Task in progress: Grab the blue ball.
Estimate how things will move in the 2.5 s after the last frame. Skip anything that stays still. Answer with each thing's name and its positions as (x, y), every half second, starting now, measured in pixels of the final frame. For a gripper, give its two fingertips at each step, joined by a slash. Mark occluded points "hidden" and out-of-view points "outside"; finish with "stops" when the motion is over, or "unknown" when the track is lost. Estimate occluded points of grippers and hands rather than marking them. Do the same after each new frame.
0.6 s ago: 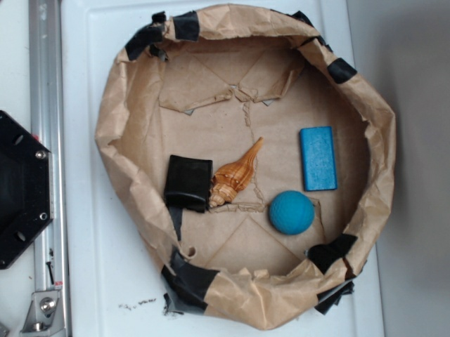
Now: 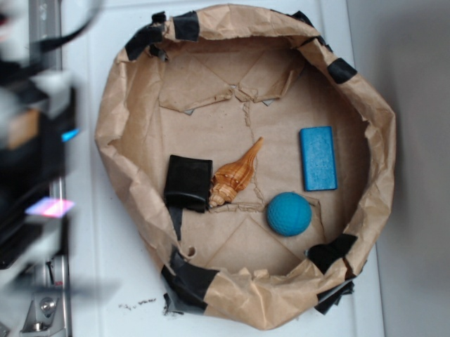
blue dimpled ball: (289, 214) (289, 214) (289, 214) hidden (290, 200) (235, 136)
robot's right gripper: (39, 104)/(35, 207) (247, 93)/(237, 162) (282, 159)/(260, 222) (311, 191)/(292, 236) (292, 180)/(284, 208) (220, 104)/(219, 133)

